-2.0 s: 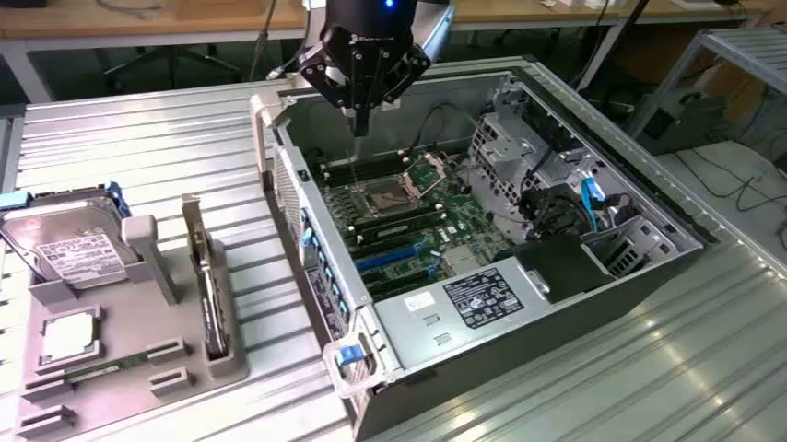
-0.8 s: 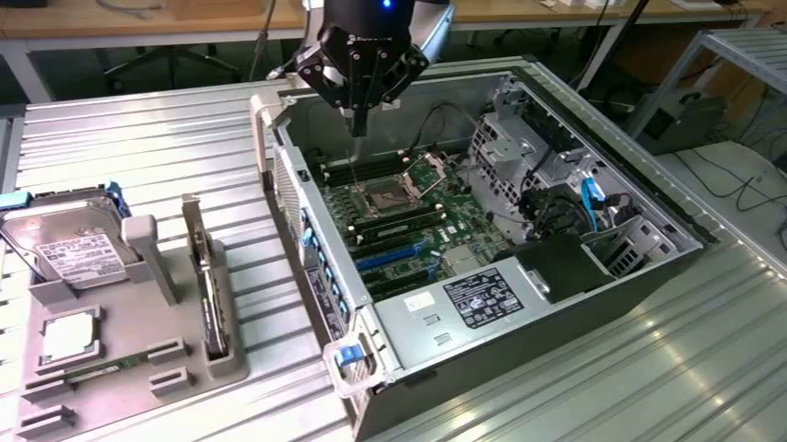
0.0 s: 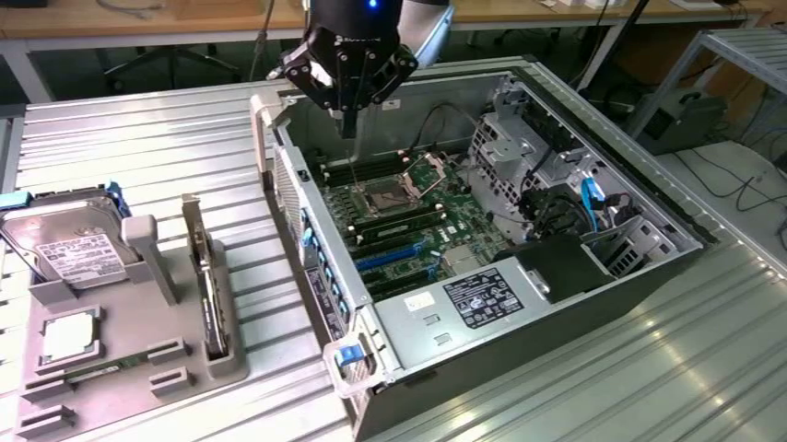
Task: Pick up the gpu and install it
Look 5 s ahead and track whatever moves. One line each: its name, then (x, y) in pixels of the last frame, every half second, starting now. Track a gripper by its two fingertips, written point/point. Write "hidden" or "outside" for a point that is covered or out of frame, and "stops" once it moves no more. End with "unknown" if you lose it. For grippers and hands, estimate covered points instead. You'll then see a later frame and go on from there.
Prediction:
gripper: (347, 132)/(347, 132) (338, 134)/(338, 134) (329, 135)/(329, 135) (320, 137)/(319, 137) (312, 138)/(312, 138) (305, 139)/(304, 139) (297, 140)/(297, 140) (290, 142)/(290, 142) (281, 143)/(280, 143) (273, 144)/(273, 144) (265, 146)/(264, 146)

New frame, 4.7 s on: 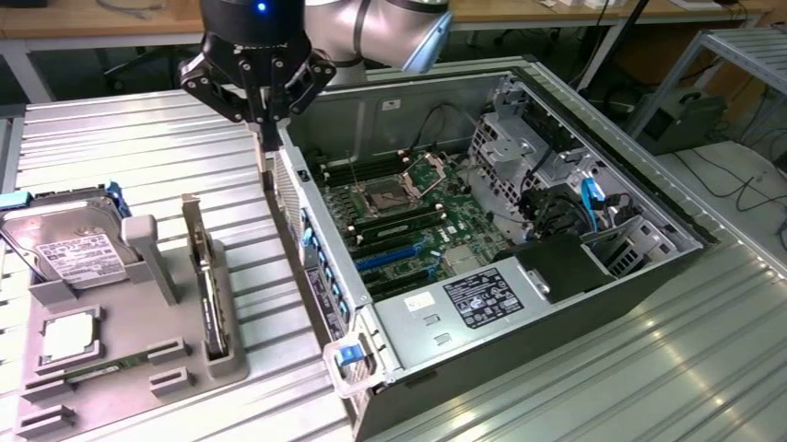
gripper: (270, 145)/(270, 145) (261, 146)/(261, 147) (254, 148)/(253, 148) (246, 149)/(245, 149) (237, 150)/(237, 151) (229, 152)/(228, 152) (219, 153)/(219, 154) (211, 155)/(211, 155) (203, 156)/(203, 156) (195, 158)/(195, 158) (188, 159)/(187, 159)

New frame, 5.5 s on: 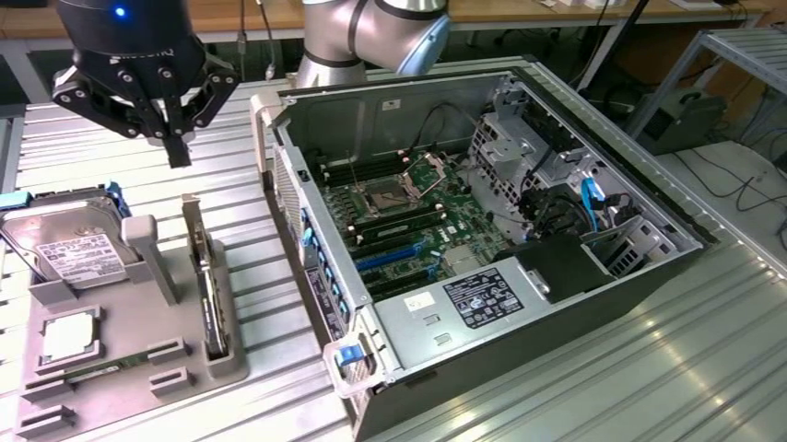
gripper: (181, 160)/(180, 160) (169, 162)/(169, 162) (166, 163)/(165, 163) (166, 163)/(165, 163) (166, 163)/(165, 163) (175, 161)/(156, 165) (180, 160)/(149, 167) (182, 175)/(150, 182) (183, 180)/(152, 188) (193, 182)/(143, 194) (200, 186)/(138, 202)

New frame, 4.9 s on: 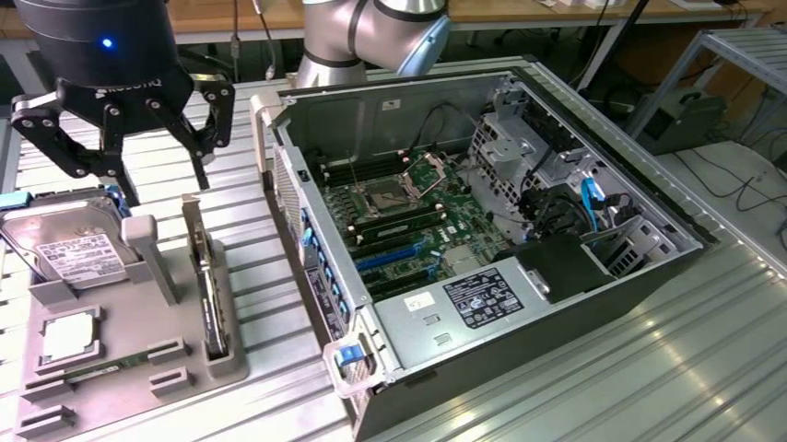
gripper: (200, 184)/(138, 200) (202, 192)/(139, 209) (203, 198)/(141, 214) (205, 205)/(143, 221) (207, 212)/(147, 227) (209, 218)/(150, 233) (209, 220)/(151, 235) (210, 223)/(152, 237) (211, 225)/(153, 240) (212, 231)/(155, 246) (214, 237)/(157, 251)

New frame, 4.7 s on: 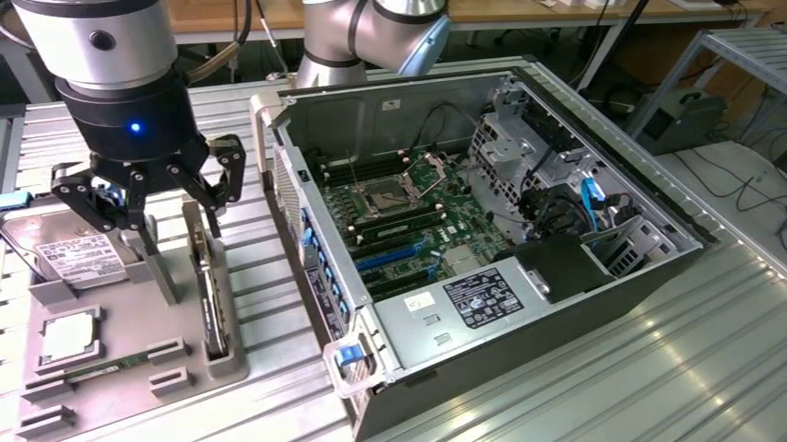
gripper: (213, 233)/(156, 248) (214, 238)/(158, 253) (216, 243)/(160, 258) (217, 249)/(162, 264) (219, 256)/(164, 270) (220, 259)/(166, 274) (221, 263)/(168, 278) (223, 265)/(170, 280) (224, 268)/(172, 283) (225, 271)/(174, 286) (226, 274)/(175, 289)

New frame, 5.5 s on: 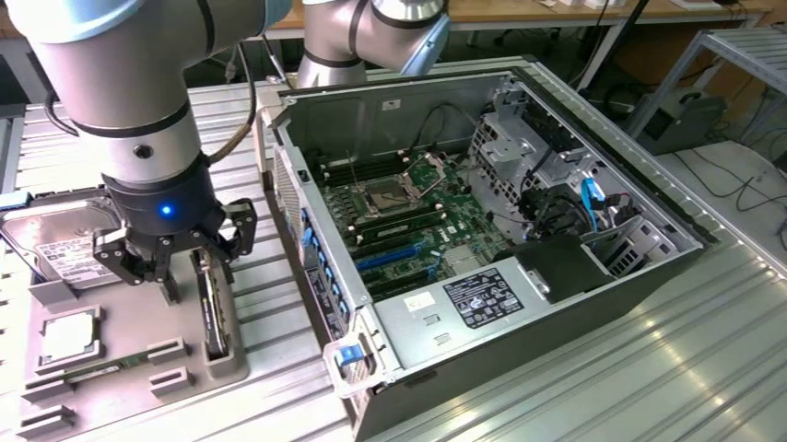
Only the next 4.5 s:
gripper: (227, 279)/(178, 293) (228, 282)/(178, 296) (229, 285)/(180, 299) (229, 288)/(181, 301) (230, 290)/(182, 304) (231, 293)/(183, 307) (232, 298)/(184, 312) (232, 299)/(185, 313) (232, 299)/(185, 313) (225, 302)/(193, 311)

